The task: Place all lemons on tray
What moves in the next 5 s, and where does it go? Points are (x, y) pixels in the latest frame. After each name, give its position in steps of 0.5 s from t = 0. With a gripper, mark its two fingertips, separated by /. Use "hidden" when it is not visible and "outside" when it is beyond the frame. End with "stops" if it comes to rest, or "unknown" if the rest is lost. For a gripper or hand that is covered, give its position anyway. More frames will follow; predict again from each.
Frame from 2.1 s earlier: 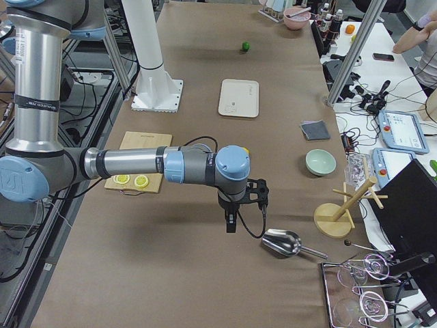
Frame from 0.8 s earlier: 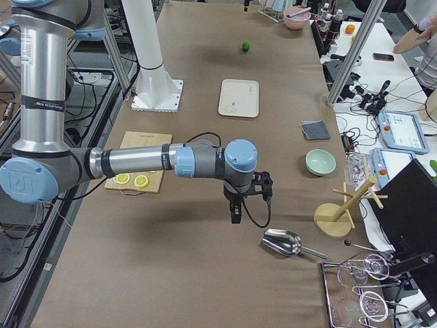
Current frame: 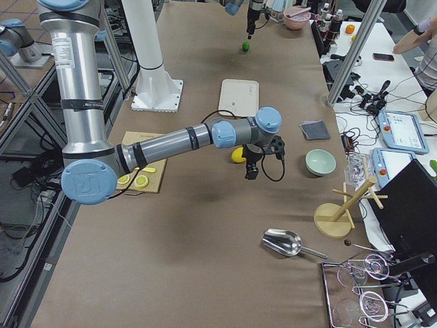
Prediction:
yellow lemon: (240, 155) (240, 155) (240, 155) (240, 155) (240, 155) (240, 155) (242, 151) (244, 148) (252, 129) (254, 116) (248, 110)
robot's left gripper: (247, 33)/(248, 39) (248, 38)/(249, 44) (245, 41)/(247, 47) (240, 46)/(242, 51) (241, 49)/(241, 50) (243, 46)/(243, 46) (244, 38)/(246, 42) (248, 26)/(251, 31) (248, 15)/(250, 21) (251, 24)/(252, 32) (252, 35)/(254, 42)
robot's right gripper: (244, 158)/(247, 178) (243, 147)/(248, 164) (242, 142)/(249, 158) (241, 146)/(249, 161) (239, 145)/(247, 160) (238, 147)/(246, 161) (238, 150)/(244, 160) (242, 145)/(248, 155) (252, 125)/(259, 134) (253, 105)/(258, 115) (245, 100)/(246, 110)

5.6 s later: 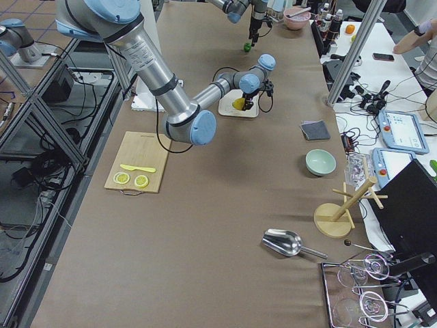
green lime: (247, 47) (247, 47) (246, 46) (246, 42) (247, 41) (249, 45) (251, 49) (246, 65) (242, 75) (239, 84) (235, 92)
robot's left gripper: (249, 40)/(251, 47) (246, 43)/(248, 50) (246, 45)/(248, 50) (244, 43)/(247, 47) (245, 35)/(247, 40) (249, 33)/(252, 38) (250, 46)/(253, 52) (245, 64)/(248, 71) (238, 79)/(242, 87) (235, 86)/(239, 93) (234, 84)/(239, 93)
robot's right gripper: (242, 101)/(243, 111) (242, 103)/(243, 112) (245, 99)/(247, 112) (254, 99)/(256, 112) (255, 112)/(260, 127) (249, 124)/(255, 140) (254, 141)/(258, 158) (257, 162)/(259, 181) (259, 183)/(260, 204) (256, 197)/(257, 219) (254, 201)/(255, 224)

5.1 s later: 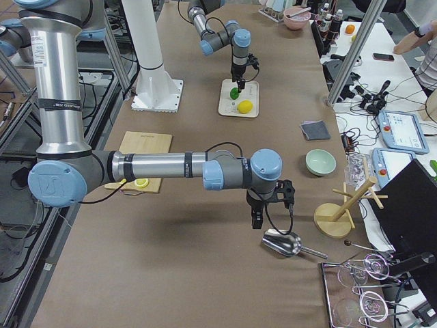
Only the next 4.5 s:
robot's left gripper: (234, 83)/(239, 93) (239, 64)/(242, 73) (250, 35)/(252, 44) (248, 21)/(249, 30) (238, 8)/(239, 15) outside/(235, 0) outside outside outside/(237, 0) outside/(235, 1)
robot's right gripper: (254, 201)/(255, 224) (250, 204)/(251, 228) (248, 207)/(248, 231) stops

